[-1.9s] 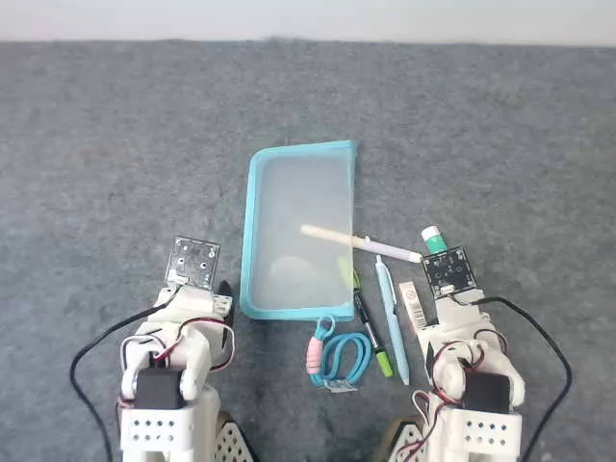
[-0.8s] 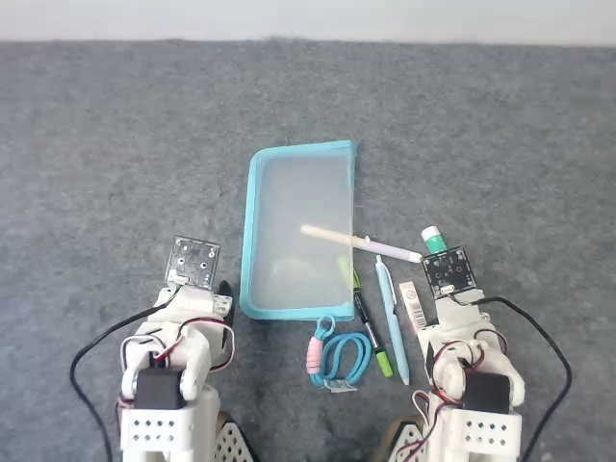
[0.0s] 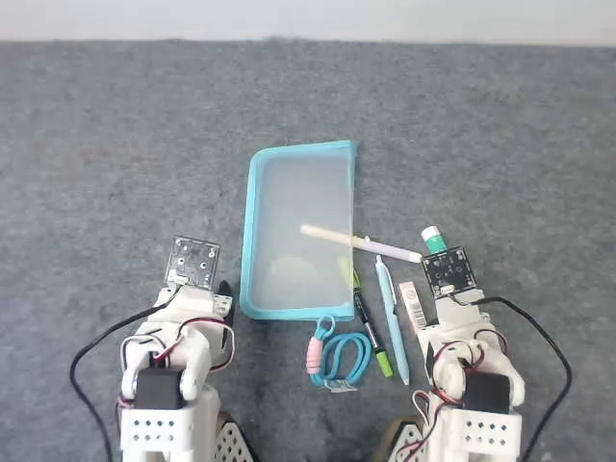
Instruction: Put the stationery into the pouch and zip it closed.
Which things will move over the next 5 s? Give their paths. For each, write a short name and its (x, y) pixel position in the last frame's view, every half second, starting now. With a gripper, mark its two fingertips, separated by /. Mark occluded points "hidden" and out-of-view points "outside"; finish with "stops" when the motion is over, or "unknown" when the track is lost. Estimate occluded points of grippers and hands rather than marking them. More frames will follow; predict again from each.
translucent pouch with blue trim: (299, 231) (299, 231) (299, 231) (299, 231) (299, 231) (298, 229) (262, 228) (251, 244) stops
cream and lavender pen: (361, 244) (361, 244) (361, 244) (361, 244) (361, 244) (361, 244) (362, 240) hidden (370, 218) stops
green and black highlighter: (365, 316) (365, 316) (365, 316) (365, 316) (365, 316) (366, 316) (378, 312) stops
left gripper: (218, 279)/(224, 280) (218, 279)/(224, 280) (185, 281)/(192, 282) stops
right gripper: (435, 299)/(442, 297) (435, 299)/(442, 297) (426, 293)/(435, 290) (388, 292)/(405, 280) (313, 313)/(335, 290) (331, 312)/(355, 291) (343, 278)/(371, 262) (339, 228)/(369, 217) (336, 258)/(362, 242) (352, 250)/(369, 242) (358, 250)/(366, 246)

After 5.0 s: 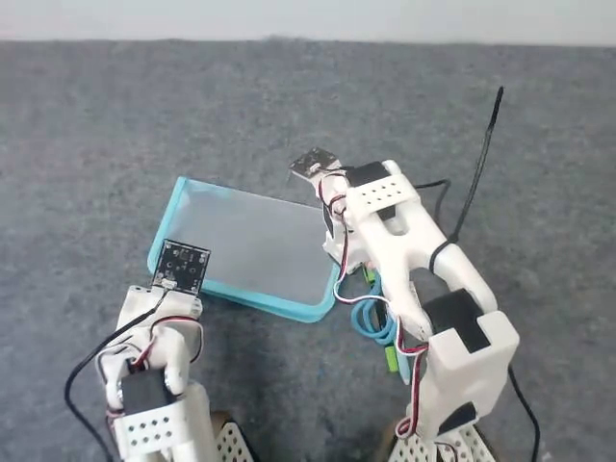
translucent pouch with blue trim: (250, 248) (259, 248) (269, 247) (285, 241) (254, 235) (229, 224) (230, 221) (230, 226) stops
left gripper: (189, 280)/(195, 281) (190, 273)/(203, 274) (192, 266)/(211, 267) (201, 249)/(230, 251) (237, 243)/(273, 254) (235, 237)/(275, 248) (202, 230)/(243, 233) (171, 227)/(211, 224) (146, 224)/(186, 215) (145, 215)/(184, 207) (144, 214)/(183, 206)
right gripper: (358, 250)/(366, 246) (369, 242)/(377, 238) (380, 234)/(387, 230) (394, 225)/(402, 222) (348, 217)/(355, 212) (327, 229)/(335, 223) (338, 249)/(345, 243) (337, 265)/(344, 260) (337, 278)/(344, 272) stops

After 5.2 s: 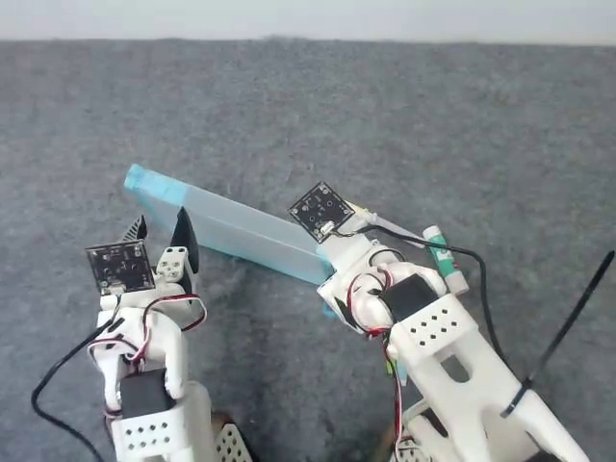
translucent pouch with blue trim: (230, 227) (230, 227) (230, 227) (230, 227) (230, 227) (230, 228) (230, 229) (228, 232) (224, 237) (226, 242) (229, 244)
left gripper: (143, 214)/(183, 206) (144, 214)/(184, 206) (146, 218)/(185, 211) (146, 219)/(186, 212) (146, 219)/(186, 212) (146, 219)/(186, 212) (143, 213)/(184, 204) (135, 192)/(179, 182) (176, 198)/(218, 193) (187, 213)/(229, 211) (189, 217)/(230, 217)
right gripper: (337, 275)/(344, 269) (328, 273)/(336, 268) (328, 273)/(336, 268) (328, 273)/(336, 268) (328, 273)/(336, 268) (329, 275)/(337, 269) (329, 280)/(337, 274) (326, 287)/(334, 281) (323, 292)/(331, 286) (337, 278)/(345, 272) (348, 266)/(356, 260)

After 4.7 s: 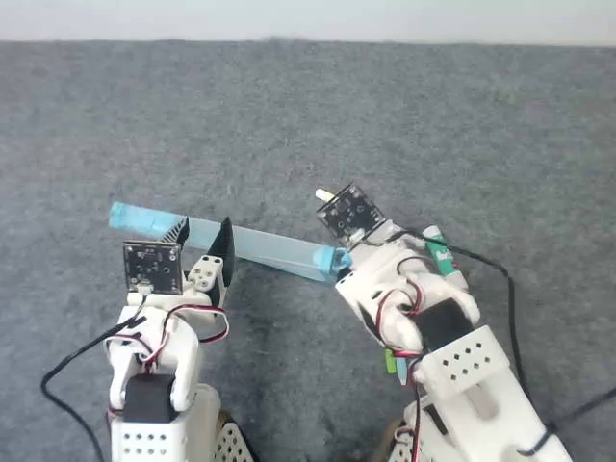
translucent pouch with blue trim: (228, 244) (229, 244) (230, 249) (231, 250) (244, 243) (243, 248) (236, 248) (256, 235) (269, 221) (257, 212) (256, 208)
left gripper: (188, 217)/(229, 217) (190, 218)/(230, 217) (197, 221)/(238, 225) (199, 221)/(239, 226) (207, 237)/(246, 243) (212, 242)/(250, 250) (242, 254)/(275, 268) (245, 254)/(278, 268) (216, 241)/(254, 249) (195, 236)/(236, 239) (190, 234)/(231, 237)
right gripper: (345, 271)/(352, 266) (350, 262)/(358, 256) (351, 260)/(359, 254) (356, 251)/(364, 245) (355, 242)/(363, 237) (354, 246)/(362, 240) (350, 241)/(358, 236) (368, 257)/(375, 251) (370, 277)/(376, 271) (343, 271)/(350, 266) (344, 266)/(352, 260)

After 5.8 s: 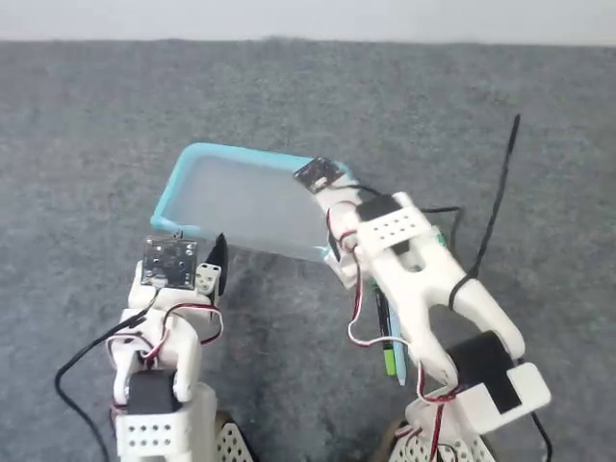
translucent pouch with blue trim: (254, 202) (276, 208) (290, 205) (285, 185) (282, 185) (292, 221) (304, 214) (288, 198) (272, 182) (263, 178) (266, 182)
left gripper: (181, 231)/(222, 232) (198, 231)/(237, 236) (211, 232)/(249, 239) (215, 233)/(253, 241) (210, 231)/(249, 238) (182, 221)/(225, 221) (181, 217)/(224, 220) (196, 223)/(250, 234) (211, 229)/(276, 248) (222, 223)/(289, 247) (229, 220)/(295, 245)
right gripper: (346, 257)/(354, 252) (353, 266)/(361, 260) (353, 248)/(361, 242) (337, 190)/(345, 184) (330, 199)/(337, 193) (366, 295)/(372, 288) (380, 280)/(387, 274) (353, 267)/(360, 260) (325, 253)/(332, 247) (307, 254)/(315, 249) (306, 261)/(314, 255)

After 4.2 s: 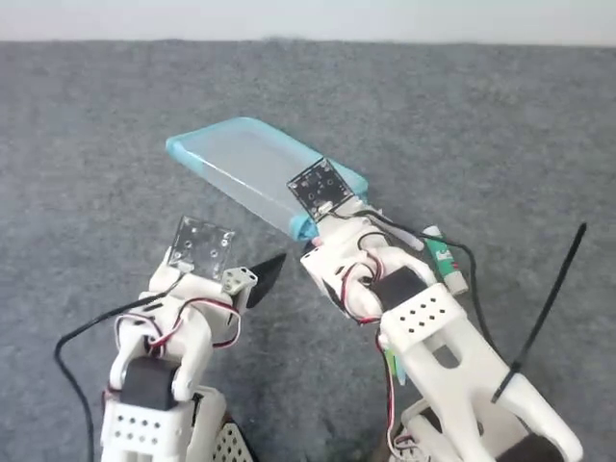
translucent pouch with blue trim: (266, 176) (262, 180) (269, 183) (267, 185) (265, 179) (279, 173) (280, 195) (280, 201) stops
left gripper: (218, 231)/(287, 253) (224, 218)/(291, 243) (232, 222)/(297, 246) (230, 218)/(295, 242) (220, 209)/(286, 232) (204, 212)/(273, 229) (196, 215)/(265, 230) (193, 218)/(261, 233) stops
right gripper: (314, 247)/(321, 242) (302, 259)/(310, 253) (309, 262)/(317, 256) (306, 268)/(314, 263) (319, 268)/(326, 261) (350, 256)/(358, 250) (346, 276)/(360, 265) (334, 288)/(354, 272) (333, 304)/(355, 285) (339, 303)/(359, 284) (340, 309)/(362, 290)

